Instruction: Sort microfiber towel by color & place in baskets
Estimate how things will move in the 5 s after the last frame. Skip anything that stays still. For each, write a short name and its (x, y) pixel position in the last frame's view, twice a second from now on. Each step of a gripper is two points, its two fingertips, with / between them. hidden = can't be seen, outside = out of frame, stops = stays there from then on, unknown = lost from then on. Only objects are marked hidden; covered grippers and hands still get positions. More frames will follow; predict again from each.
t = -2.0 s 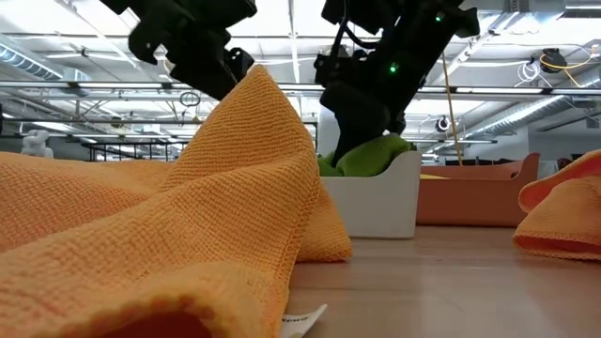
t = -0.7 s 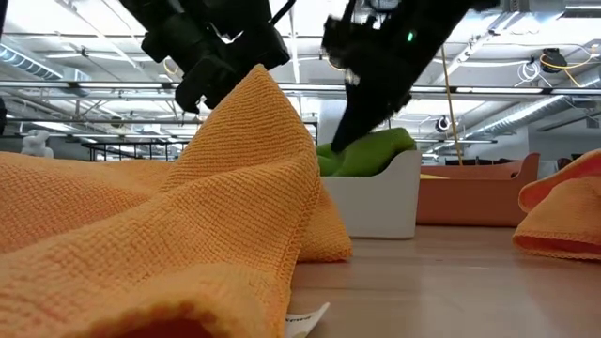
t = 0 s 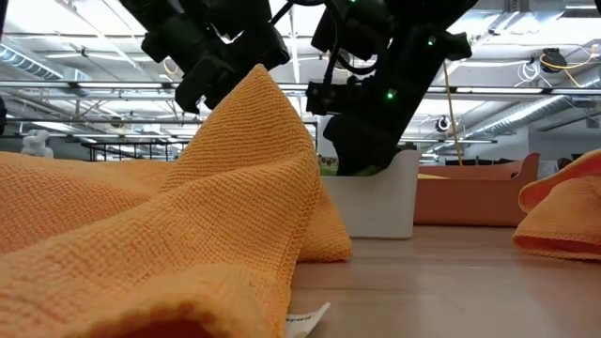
robot's left gripper: (292, 149)/(282, 150) (288, 175)/(279, 177) (288, 160)/(279, 160) (277, 144)/(267, 142) (278, 138)/(267, 135) (280, 136)/(268, 134) (284, 131)/(273, 129) (282, 119)/(266, 114) (297, 97)/(281, 90) (296, 94)/(278, 86) (301, 87)/(285, 78)
robot's right gripper: (332, 207)/(332, 207) (331, 178)/(331, 178) (348, 162)/(349, 162) (393, 126)/(396, 127) (399, 125)/(397, 126) (393, 170)/(393, 169) (421, 180)/(421, 180) (543, 110)/(542, 110) outside outside outside

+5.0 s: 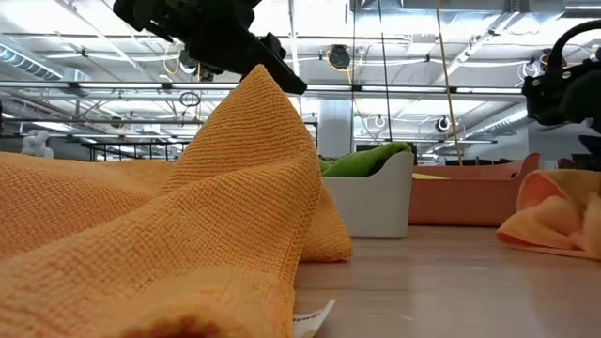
orange towel: (571, 216) (547, 127) (468, 75) (426, 45) (385, 14) (382, 12) (362, 5) hidden hidden hidden hidden
robot's left gripper: (301, 87)/(285, 78) (312, 70)/(297, 58) outside outside outside outside outside outside outside outside outside
robot's right gripper: outside (526, 130)/(527, 132) outside outside outside outside outside outside outside outside outside

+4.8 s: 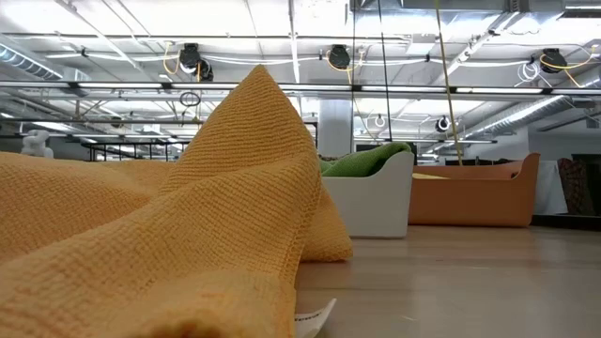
orange towel: hidden (290, 1) (250, 22) (209, 92) (198, 160) hidden hidden hidden hidden hidden hidden
robot's left gripper: outside outside outside (227, 85)/(227, 85) (220, 161)/(220, 160) (214, 173)/(218, 167) (197, 143)/(201, 135) (226, 141)/(230, 136) (228, 177)/(231, 175) (218, 86)/(218, 79) (173, 36)/(154, 18)

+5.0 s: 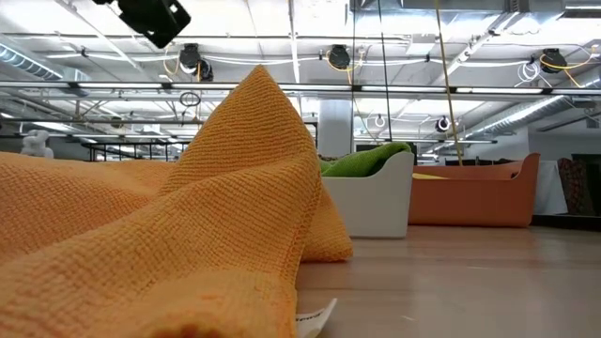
orange towel with white tag: (169, 230) (169, 230) (173, 237) (195, 211) (216, 177) (202, 148) (164, 137) (160, 129) (208, 141) (198, 116) (188, 92)
robot's left gripper: (174, 32)/(154, 13) (160, 142)/(123, 121) (186, 205)/(143, 195) (196, 180)/(192, 178) (236, 48)/(236, 47) (227, 14)/(227, 13) outside outside (185, 91)/(165, 74) (168, 161)/(139, 147) (200, 58)/(199, 56)
robot's right gripper: outside outside outside outside outside outside/(311, 20) outside/(239, 55) (219, 36)/(220, 39) (269, 64)/(269, 65) (267, 58)/(267, 58) (262, 43)/(262, 44)

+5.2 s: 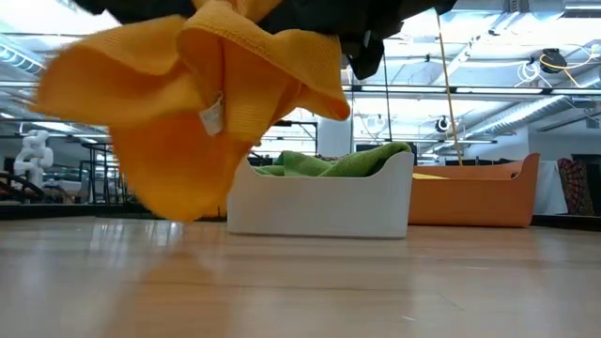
orange towel with white tag: (195, 96) (199, 80) (221, 68) (235, 58) (242, 56) (231, 49) (192, 62) (174, 116) (167, 162) (163, 181) (160, 181)
robot's left gripper: (212, 23)/(211, 21) outside (268, 31)/outside (289, 9)/outside outside outside (210, 17)/(211, 16) (192, 73)/(193, 73) (192, 136)/(194, 135) (190, 167)/(193, 166) (186, 154)/(194, 149)
robot's right gripper: (259, 37)/(260, 39) (257, 34)/(258, 35) (255, 33)/(256, 35) (254, 31)/(255, 32) (255, 31)/(255, 33) (259, 9)/(270, 38) outside/(321, 13) outside/(325, 15) outside/(328, 12) stops

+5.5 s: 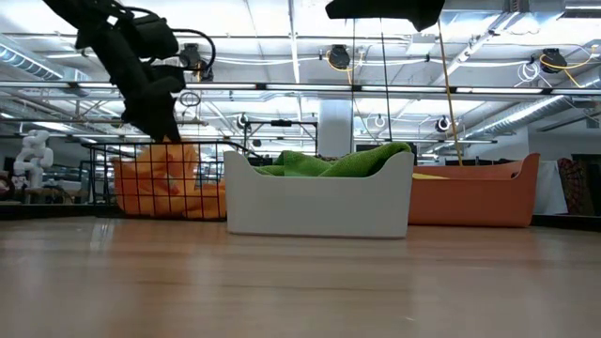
robot's left gripper: (171, 142)/(178, 137) (161, 139)/(171, 135) (168, 127)/(176, 123) (179, 152)/(181, 152) (187, 181)/(188, 181) (177, 139)/(181, 138) (178, 69)/(174, 58) (159, 61)/(159, 60) (167, 84)/(167, 84) (168, 93)/(168, 93) (169, 106)/(169, 106)
robot's right gripper: outside/(328, 13) outside/(328, 14) outside/(329, 15) outside/(330, 18) outside/(331, 19) outside/(332, 21) outside outside (464, 58)/(464, 58) (474, 86)/(474, 86) (467, 94)/(467, 94)

